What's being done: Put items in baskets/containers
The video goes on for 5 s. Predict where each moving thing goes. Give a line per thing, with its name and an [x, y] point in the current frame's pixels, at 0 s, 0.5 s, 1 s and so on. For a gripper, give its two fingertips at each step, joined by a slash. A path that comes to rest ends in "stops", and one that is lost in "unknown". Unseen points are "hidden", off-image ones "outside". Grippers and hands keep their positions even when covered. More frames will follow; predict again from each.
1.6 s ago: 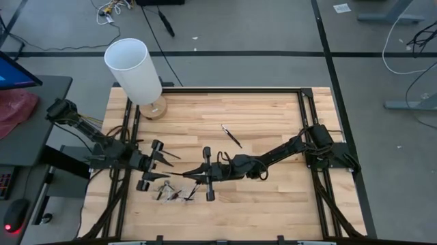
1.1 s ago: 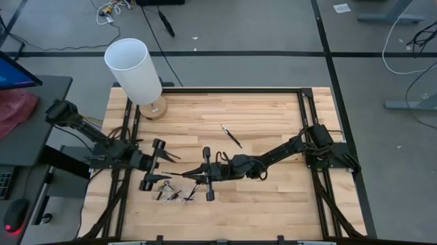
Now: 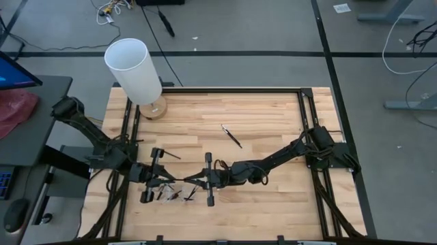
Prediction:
slim black makeup brush: [179, 180] [173, 184] [169, 188] [169, 191] stops
robot's left gripper: [174, 183]/[174, 184] [164, 188]/[164, 190] [168, 185]/[168, 187] [171, 182]/[170, 186] [168, 182]/[165, 192] [158, 170]/[156, 179] [156, 158]/[157, 167] [156, 151]/[159, 158] [156, 145]/[161, 151] [157, 150]/[161, 156] [155, 147]/[159, 153]
robot's right gripper: [184, 180]/[184, 179] [190, 169]/[192, 162] [190, 170]/[192, 162] [190, 169]/[192, 162] [190, 167]/[192, 161] [198, 156]/[201, 151] [196, 147]/[200, 140] [192, 153]/[195, 145] [191, 165]/[194, 157] [188, 167]/[191, 160] [188, 167]/[191, 159]

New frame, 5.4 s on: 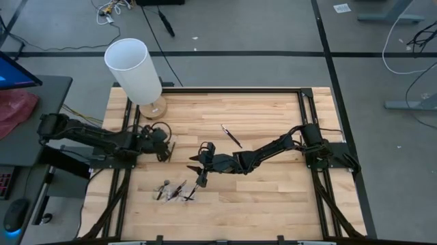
thin brush with silver ferrule: [172, 151] [181, 153] [187, 154] [188, 154] [185, 152] [175, 147] [171, 142] [171, 140] [173, 142] [179, 147] [182, 148]
robot's left gripper: [165, 136]/[169, 142] [172, 138]/[176, 144] [179, 141]/[182, 147] [189, 142]/[192, 148] [190, 147]/[191, 150] [183, 146]/[183, 146] [182, 147]/[182, 147] [170, 135]/[173, 141] [167, 135]/[169, 137] [171, 137]/[171, 138] [178, 140]/[181, 147]

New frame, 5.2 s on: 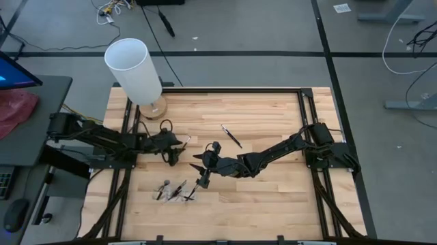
thin brush with silver ferrule: [183, 148] [180, 146] [181, 146] [181, 146] [182, 146] [182, 146] [182, 147] [181, 144] [180, 129] [180, 123] [178, 120]
robot's left gripper: [182, 143]/[185, 149] [181, 143]/[182, 147] [182, 147]/[182, 147] [186, 148]/[186, 148] [184, 138]/[186, 145] [186, 144]/[186, 149] [186, 149]/[186, 149] [189, 147]/[189, 147] [189, 136]/[190, 138] [186, 121]/[189, 127] [186, 118]/[189, 124]
robot's right gripper: [190, 164]/[193, 157] [190, 164]/[193, 157] [190, 164]/[193, 157] [193, 167]/[196, 159] [192, 166]/[195, 158] [192, 166]/[194, 158] [200, 174]/[202, 167] [204, 177]/[207, 170] [207, 169]/[210, 162] stops

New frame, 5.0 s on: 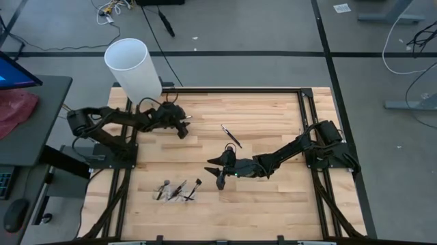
thin brush with silver ferrule: [178, 120] [178, 120] [180, 124] [183, 131] [185, 138] [186, 139] [186, 139] [187, 141] [189, 144] [190, 148] [191, 150]
robot's left gripper: [186, 118]/[189, 124] [181, 117]/[184, 122] [185, 126]/[185, 127] [190, 136]/[190, 136] [190, 140]/[190, 140] [190, 135]/[190, 142] [192, 140]/[192, 144] [193, 142]/[193, 143] [196, 143]/[196, 143] [196, 144]/[196, 147] [190, 151]/[189, 154]

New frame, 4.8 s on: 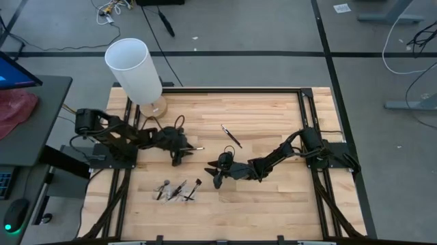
thin brush with silver ferrule: [190, 149] [191, 152] [194, 154] [197, 157] [201, 161] [203, 163] stops
robot's left gripper: [191, 149]/[191, 155] [189, 152]/[189, 153] [194, 153]/[194, 154] [200, 158]/[200, 158] [201, 161]/[201, 161] [201, 161]/[201, 162] [201, 162]/[201, 164] [202, 160]/[200, 167] [206, 164]/[205, 169] [206, 162]/[205, 167] [209, 163]/[208, 166]

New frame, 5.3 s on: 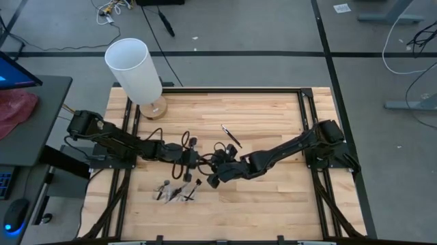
thin brush with silver ferrule: [204, 163] [189, 161] [166, 186] [163, 188] stops
robot's left gripper: [208, 163]/[208, 164] [192, 159]/[191, 159] [164, 183]/[163, 184] [165, 184]/[165, 185] [166, 185]/[166, 187] [163, 184]/[162, 189] [160, 167]/[159, 174] [162, 157]/[163, 163] stops
robot's right gripper: [207, 163]/[209, 161] [211, 158]/[216, 152] [210, 159]/[214, 154] [209, 158]/[213, 153] [208, 160]/[212, 154] [208, 159]/[212, 154] [208, 155]/[212, 150] [223, 141]/[227, 138] [232, 134]/[236, 130] [234, 136]/[238, 133] [230, 135]/[234, 132]

